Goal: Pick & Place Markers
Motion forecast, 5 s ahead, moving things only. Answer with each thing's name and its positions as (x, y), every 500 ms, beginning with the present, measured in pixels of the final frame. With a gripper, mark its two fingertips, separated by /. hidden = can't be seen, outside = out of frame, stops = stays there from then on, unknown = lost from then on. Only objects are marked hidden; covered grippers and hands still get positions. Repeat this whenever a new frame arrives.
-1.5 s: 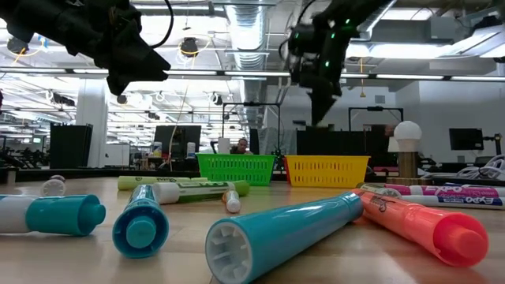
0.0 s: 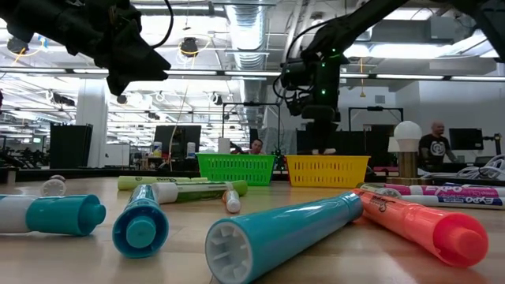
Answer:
robot's left gripper: (169, 77)/(170, 68) (170, 75)/(171, 66) (171, 74)/(171, 64) (172, 71)/(173, 61) (168, 48)/(165, 33) outside outside outside (305, 27)/outside (294, 46)/(307, 21) (273, 72)/(288, 51)
robot's right gripper: (321, 153)/(322, 152) (322, 154)/(322, 154) (319, 154)/(321, 153) (298, 98)/(300, 99) (314, 39)/(316, 43) (349, 23)/(350, 30) (367, 13)/(367, 20) outside outside outside outside

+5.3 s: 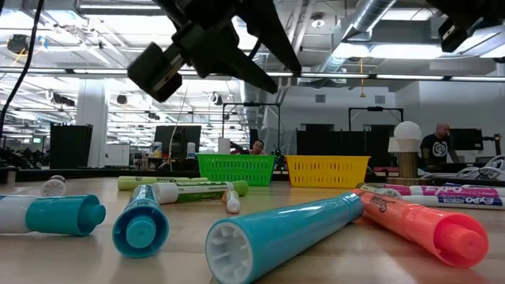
thin white marker with orange cap: (231, 201) (231, 201) (231, 201) (231, 201) (227, 201) (230, 201) (232, 200) (250, 199) (284, 180) hidden hidden
robot's left gripper: (281, 88)/(299, 69) (240, 161)/(265, 147) (220, 174)/(246, 162) (226, 175)/(250, 165) (215, 211)/(241, 202) (221, 209)/(246, 200) (224, 208)/(240, 203) (242, 203)/(252, 199) (277, 188)/(286, 183) (351, 127)/(358, 119) (383, 73)/(388, 65)
robot's right gripper: outside outside/(427, 4) outside/(427, 8) outside/(427, 8) outside/(427, 8) outside/(427, 8) outside/(427, 7) outside/(427, 4) outside outside outside/(416, 5)

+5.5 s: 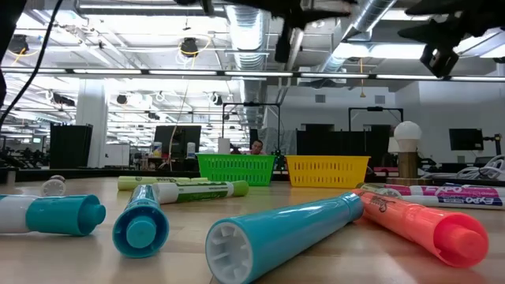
thin white marker with orange cap: hidden hidden (342, 2) (341, 4) (339, 5) (337, 6) (337, 6) (337, 6) (336, 25) (334, 50) (323, 82)
robot's left gripper: (352, 7)/outside outside (342, 2)/outside (342, 4)/outside (341, 9)/(344, 2) (341, 9)/(344, 1) (340, 11)/outside (338, 21)/outside (264, 26)/outside (191, 42)/(198, 14) (170, 58)/(175, 35)
robot's right gripper: (406, 18)/(400, 34) outside/(361, 34) (353, 3)/(345, 40) outside/(327, 29) outside/(321, 21) (325, 9)/(324, 16) (326, 14)/(325, 18) (326, 17)/(326, 21) (325, 21)/(325, 25) (323, 62)/(323, 64) (313, 82)/(314, 83)

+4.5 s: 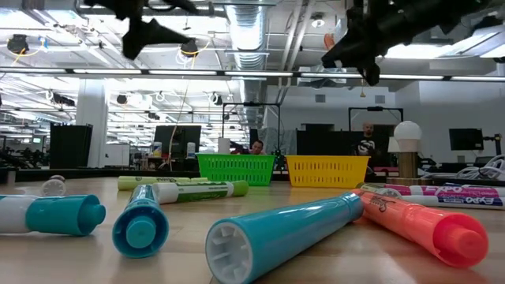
thin white marker with orange cap: (334, 50) (323, 82) (314, 107) hidden hidden hidden hidden hidden hidden hidden hidden
robot's left gripper: (191, 42)/(198, 14) (170, 58)/(175, 35) (170, 60)/(174, 38) (172, 63)/(178, 42) (173, 64)/(179, 44) (173, 64)/(179, 44) (174, 61)/(178, 38) (174, 56)/(173, 30) stops
robot's right gripper: (323, 62)/(323, 64) (313, 82)/(314, 83) (309, 129)/(310, 129) (322, 159)/(323, 159) (313, 154)/(314, 154) (303, 100)/(303, 100) (316, 21)/(316, 21) outside (421, 5)/(421, 5) (468, 36)/(468, 37) outside

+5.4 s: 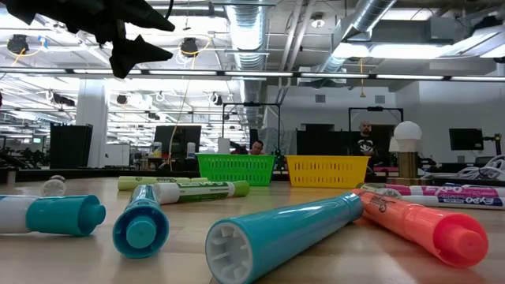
thin blue Expo marker: (461, 201) (461, 201) (461, 201) (461, 201) (461, 201) (461, 201) (462, 201) (470, 200) (480, 182) (455, 102) (419, 38)
robot's right gripper: outside outside outside (484, 160)/(452, 162) (485, 192)/(454, 191) (494, 213)/(466, 209) (477, 212)/(470, 211) (479, 212)/(474, 211) (499, 197)/(494, 197) (485, 107)/(481, 110) (401, 25)/(399, 30)

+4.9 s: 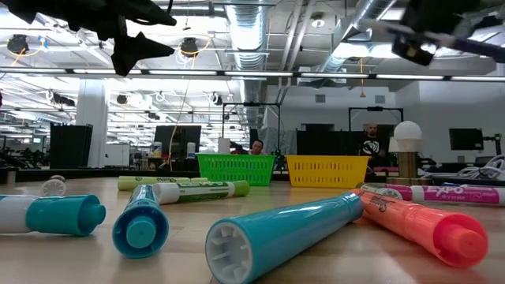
thin blue Expo marker: (436, 39) (355, 38) (331, 78) (324, 121) (321, 146) (322, 159) hidden hidden hidden hidden hidden
robot's left gripper: (176, 51)/(175, 24) (176, 50)/(176, 22) (177, 49)/(176, 21) (177, 52)/(180, 27) (177, 52)/(180, 27) (177, 52)/(180, 27) (177, 52)/(180, 27) (177, 52)/(180, 27) (177, 52)/(180, 26) (178, 50)/(180, 25) (180, 43)/(182, 15)
robot's right gripper: (417, 40)/(415, 45) (349, 34)/(348, 37) (321, 65)/(322, 66) (313, 117)/(313, 117) (312, 144)/(313, 144) (316, 158)/(317, 158) (319, 159)/(320, 159) (314, 154)/(316, 154) (291, 104)/(293, 106) (320, 38)/(320, 42) (362, 36)/(361, 42)

